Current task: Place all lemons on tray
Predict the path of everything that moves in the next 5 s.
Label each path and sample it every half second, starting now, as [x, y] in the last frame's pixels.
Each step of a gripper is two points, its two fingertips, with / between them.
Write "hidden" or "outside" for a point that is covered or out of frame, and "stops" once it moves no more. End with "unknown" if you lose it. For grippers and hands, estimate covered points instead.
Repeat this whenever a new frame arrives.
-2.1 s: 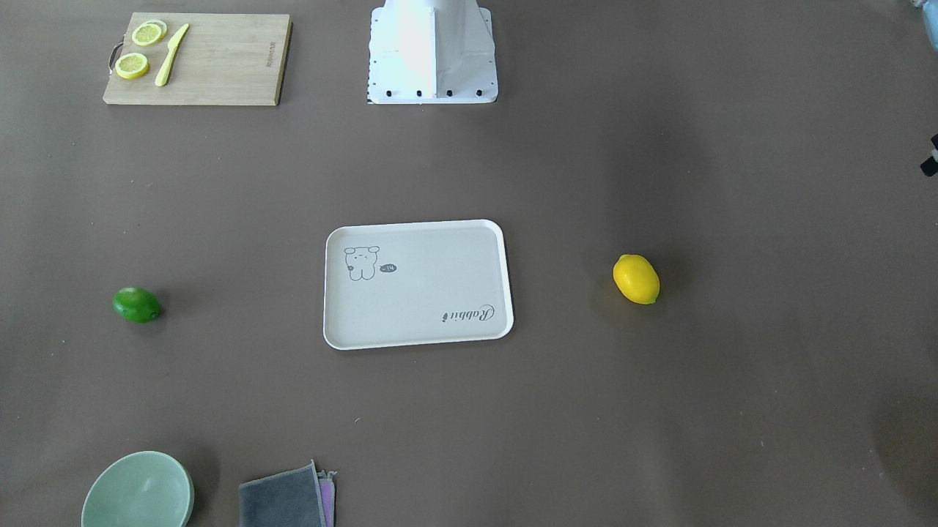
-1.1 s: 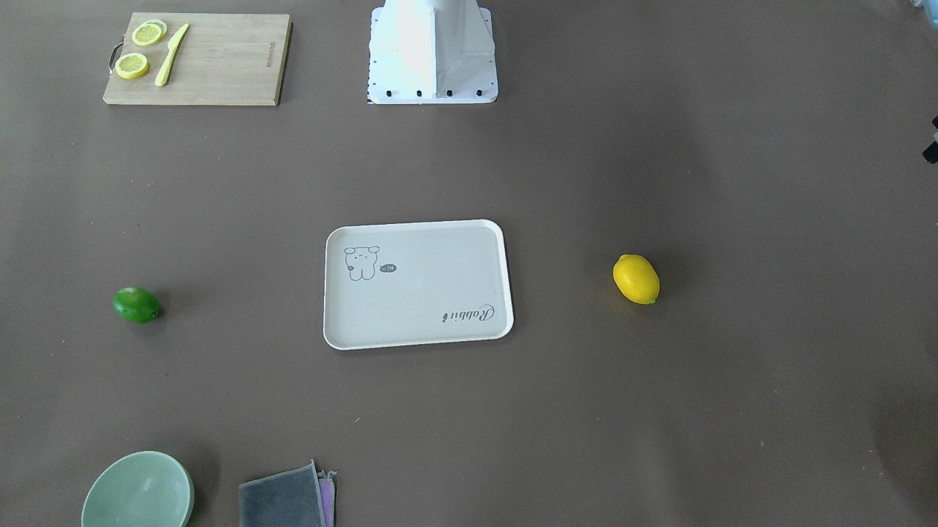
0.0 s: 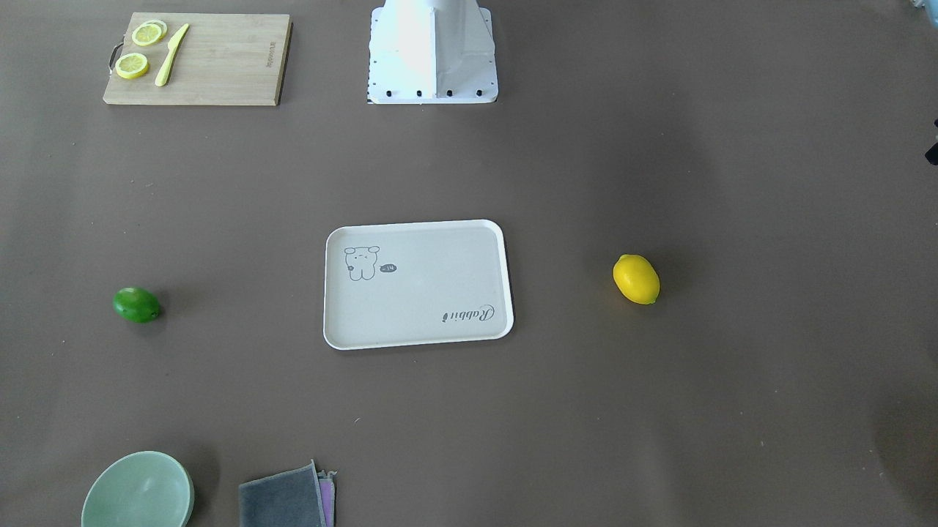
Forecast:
green lime: [136, 305] [136, 305] [136, 305] [136, 305] [136, 305] [136, 305] [136, 305] [146, 305] [163, 305] [179, 306] [217, 298]
robot's left gripper: outside/[932, 163] outside/[928, 163] [927, 184]/[875, 173] [819, 224]/[765, 218] [729, 249]/[677, 254] [694, 247]/[645, 256] [682, 245]/[633, 256] [675, 244]/[626, 255] [662, 244]/[616, 255] [658, 253]/[616, 264] [653, 273]/[612, 283]
robot's right gripper: outside outside outside outside [101, 246]/[42, 278] [130, 279]/[85, 309] [144, 288]/[103, 318] [150, 289]/[115, 315] [151, 291]/[122, 312] [177, 294]/[148, 315] [224, 291]/[194, 312]

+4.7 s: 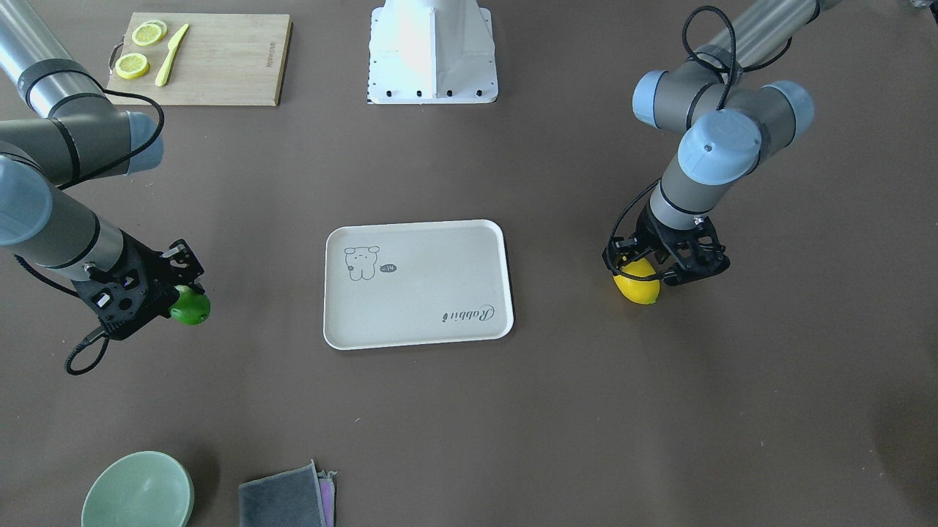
green lime: [188, 306] [245, 291] [301, 276] [353, 266] [370, 270] stops
yellow lemon: [636, 278] [629, 280] [620, 281] [558, 277] [506, 280] [489, 279] [479, 277] stops
robot's left gripper: [655, 262]/[614, 272] [649, 277]/[613, 286] [627, 274]/[591, 281] [571, 269]/[533, 276] [518, 272]/[480, 278] [499, 278]/[461, 282] [549, 282]/[499, 286] [720, 288]/[666, 284] [898, 275]/[835, 266] [931, 241]/[873, 234] outside/[909, 225]
robot's right gripper: [199, 293]/[169, 314] [255, 284]/[226, 304] [332, 263]/[303, 280] [370, 257]/[342, 272] [385, 256]/[341, 277] [304, 267]/[248, 291] [176, 277]/[115, 303] [38, 276]/outside outside outside outside

